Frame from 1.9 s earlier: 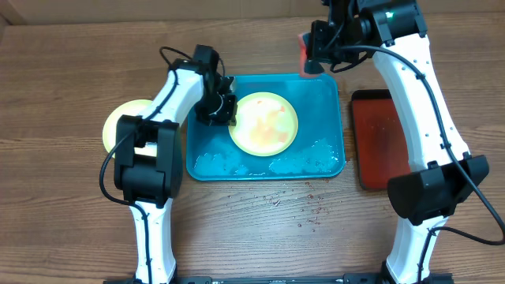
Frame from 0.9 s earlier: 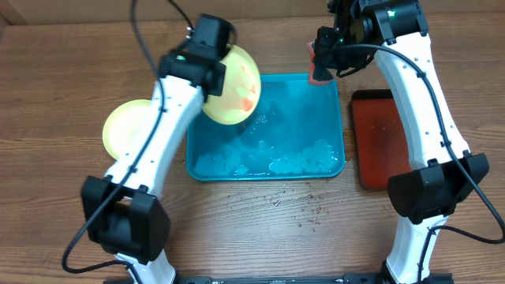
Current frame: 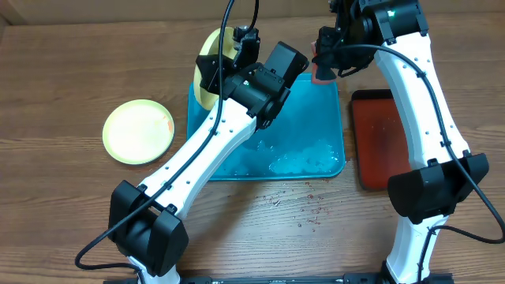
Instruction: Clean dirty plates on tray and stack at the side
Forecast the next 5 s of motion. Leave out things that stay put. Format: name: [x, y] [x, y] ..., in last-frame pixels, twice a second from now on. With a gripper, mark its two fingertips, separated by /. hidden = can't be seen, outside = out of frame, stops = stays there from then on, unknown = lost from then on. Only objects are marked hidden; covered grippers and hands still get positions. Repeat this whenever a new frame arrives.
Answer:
yellow plate with red stains: [214, 69] [222, 78] [176, 94] [147, 108] [143, 118] [140, 129] stops
red and dark sponge: [321, 63] [323, 65] [324, 66] [326, 69] [329, 74] [332, 79] [372, 95] [391, 125] [387, 133] stops
robot's left gripper: [197, 60]/[197, 60] [206, 75]/[206, 75] [152, 94]/[152, 94] [112, 136]/[112, 136] [100, 146]/[109, 138] [102, 135]/[118, 125] [157, 86]/[183, 82] [180, 81]/[210, 80] [175, 79]/[213, 78] stops
robot's right gripper: [322, 61]/[322, 61] [323, 63]/[323, 63] [324, 65]/[324, 65] [324, 66]/[324, 66] [324, 66]/[324, 66] [327, 71]/[327, 71] [386, 82]/[386, 82] [393, 124]/[393, 124] [383, 130]/[394, 132] [385, 87]/[429, 95] [397, 104]/[448, 114]

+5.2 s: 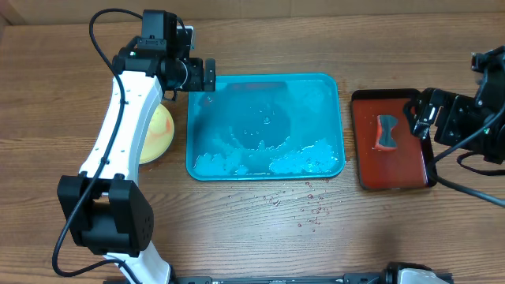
robot's left gripper: [175, 79]/[213, 78] [175, 79]/[213, 78] [175, 79]/[212, 78] [175, 79]/[212, 78] [175, 79]/[212, 78] [175, 79]/[212, 78] [175, 80]/[213, 79] [140, 51]/[188, 55] [123, 130]/[171, 132] [136, 160]/[181, 162] [140, 165]/[183, 168]
robot's right gripper: [402, 105]/[454, 114] [420, 70]/[479, 71] [372, 134]/[420, 124] [361, 159]/[404, 150] [360, 162]/[402, 156] stops

